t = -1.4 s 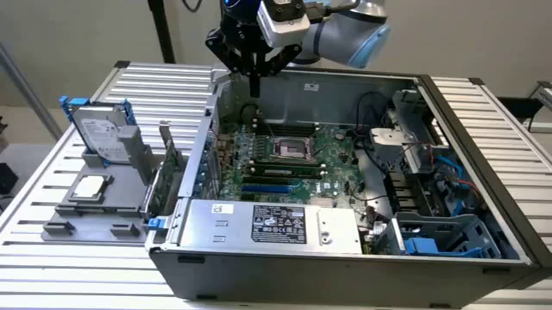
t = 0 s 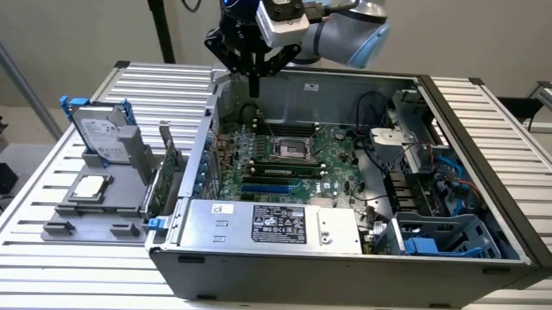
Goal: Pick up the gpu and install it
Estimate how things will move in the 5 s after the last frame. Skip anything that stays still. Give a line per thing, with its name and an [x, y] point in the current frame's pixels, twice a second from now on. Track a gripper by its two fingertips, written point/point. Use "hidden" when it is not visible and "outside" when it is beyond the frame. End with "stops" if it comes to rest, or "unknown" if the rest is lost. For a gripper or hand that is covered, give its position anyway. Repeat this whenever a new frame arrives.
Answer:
gripper: [254, 95]/[254, 95] [243, 99]/[243, 99] [228, 103]/[228, 103] [213, 106]/[212, 106] [197, 109]/[196, 109] [181, 111]/[180, 111] [166, 114]/[165, 114] [151, 118]/[151, 118] [137, 121]/[136, 121] [125, 121]/[125, 121] [125, 121]/[124, 121]

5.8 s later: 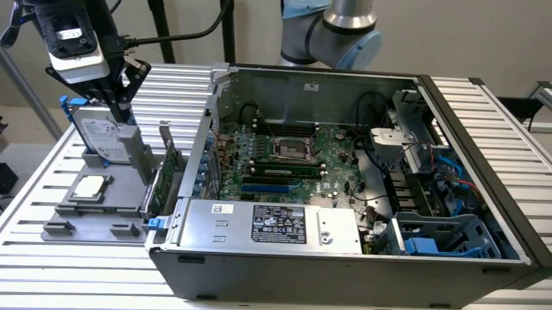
gripper: [125, 121]/[124, 121] [127, 121]/[122, 121] [133, 121]/[116, 121] [139, 121]/[109, 119] [148, 124]/[116, 122] [155, 131]/[123, 129] [157, 139]/[124, 138] [157, 145]/[125, 144] [159, 150]/[127, 148] [160, 154]/[129, 152] [161, 158]/[131, 156]

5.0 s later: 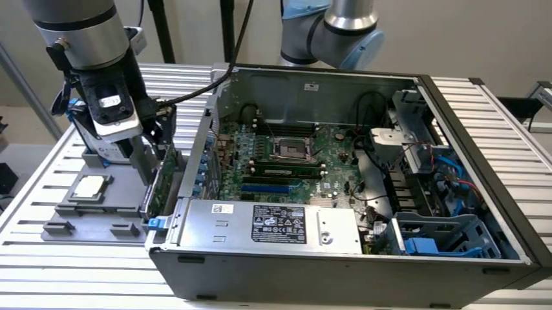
gripper: [161, 158]/[131, 156] [163, 162]/[132, 160] [164, 165]/[134, 164] [165, 169]/[136, 167] [167, 172]/[138, 171] [168, 176]/[140, 174] [170, 179]/[142, 178] [171, 181]/[143, 179] [171, 181]/[144, 180] [169, 181]/[146, 180] [167, 181]/[150, 180]

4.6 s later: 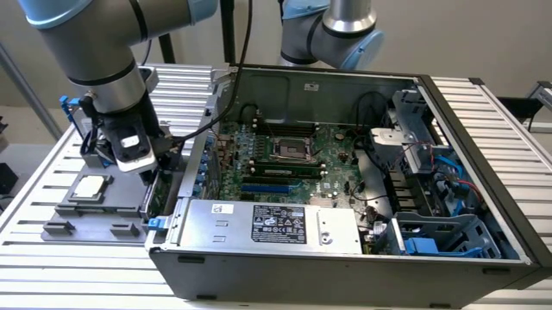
green graphics card: [160, 183] [160, 183] [160, 183] [160, 183] [160, 183] [160, 182] [160, 182] [158, 181] [156, 179] [155, 178] [152, 175]
gripper: [169, 181]/[147, 180] [167, 181]/[150, 180] [165, 181]/[153, 180] [164, 181]/[154, 181] [164, 181]/[155, 181] [164, 181]/[154, 181] [163, 181]/[154, 181] [163, 180]/[153, 180] [162, 178]/[152, 178] [160, 174]/[150, 174] [156, 168]/[146, 168]

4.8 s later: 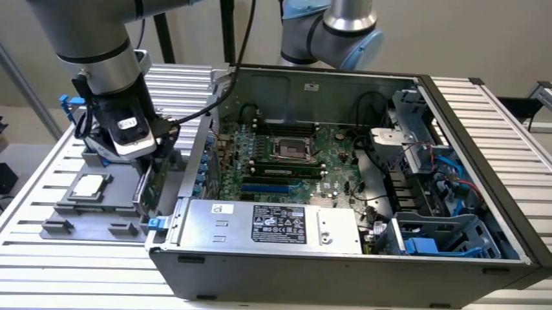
green graphics card: [154, 177] [149, 170] [145, 162] [142, 153] [141, 144] [142, 134] [148, 125] [157, 116] [168, 111] [182, 111] [197, 111]
gripper: [158, 171]/[148, 171] [154, 163]/[144, 163] [151, 153]/[140, 153] [148, 143]/[137, 143] [146, 132]/[135, 132] [148, 121]/[136, 121] [155, 108]/[142, 108] [164, 98]/[151, 97] [177, 93]/[164, 92] [192, 93]/[179, 92] [208, 93]/[195, 92]

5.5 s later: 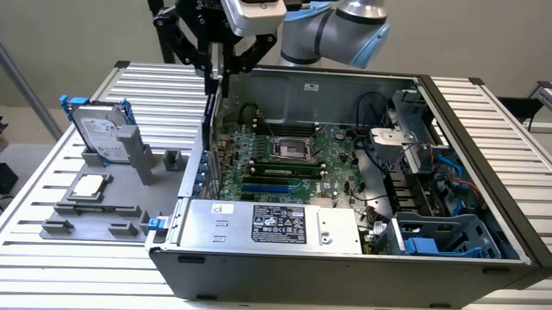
green graphics card: [213, 112] [231, 114] [249, 116] [266, 119] [282, 122] [290, 125] [296, 128] [302, 132] stops
gripper: [224, 94]/[211, 92] [241, 95]/[228, 94] [258, 99]/[245, 97] [274, 102]/[262, 101] [289, 106]/[277, 105] [301, 111]/[290, 109] [309, 115]/[297, 114] stops

